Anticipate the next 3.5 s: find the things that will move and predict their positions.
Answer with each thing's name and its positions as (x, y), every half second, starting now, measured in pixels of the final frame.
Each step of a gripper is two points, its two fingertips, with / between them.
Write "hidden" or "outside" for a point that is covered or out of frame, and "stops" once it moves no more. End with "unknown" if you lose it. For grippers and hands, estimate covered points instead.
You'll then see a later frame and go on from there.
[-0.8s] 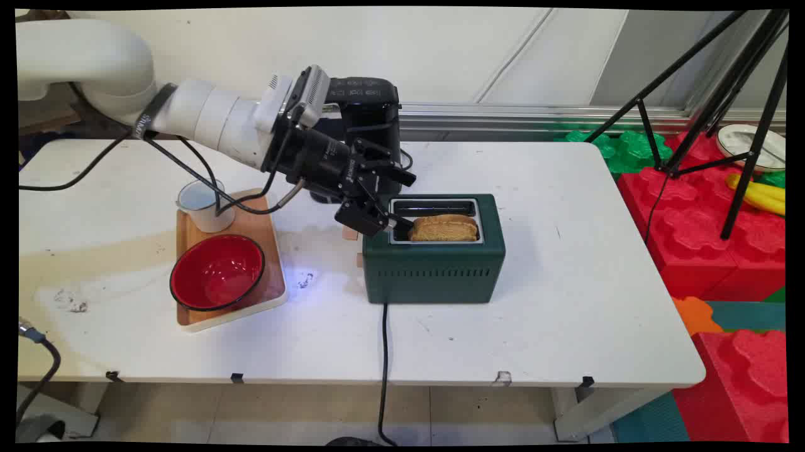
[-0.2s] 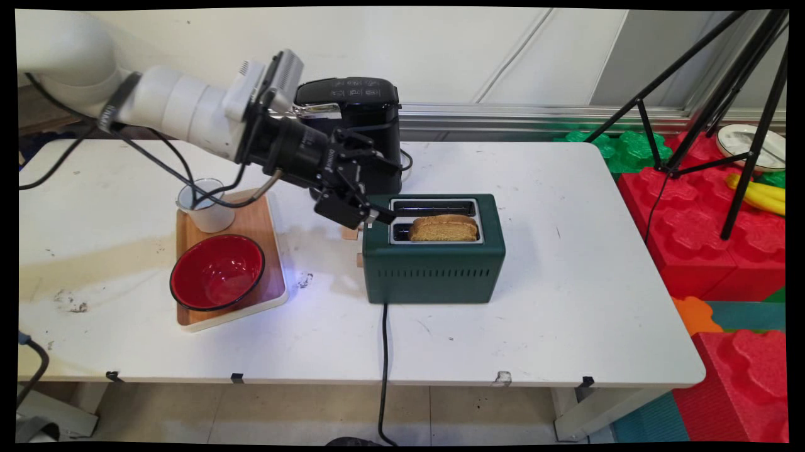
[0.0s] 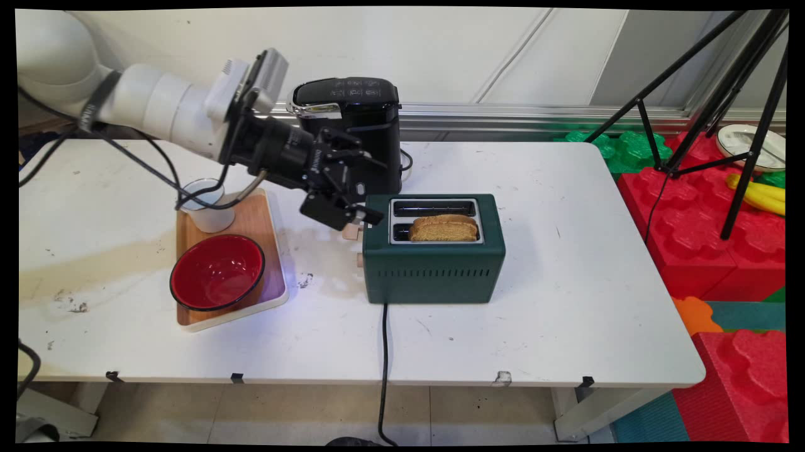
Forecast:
black robot gripper: (382, 169)/(380, 218) (345, 178)/(342, 227) (331, 188)/(327, 226) (333, 207)/(329, 215) (341, 212)/(337, 219) (350, 216)/(346, 222) (357, 223)/(353, 229) (360, 231)/(356, 237)

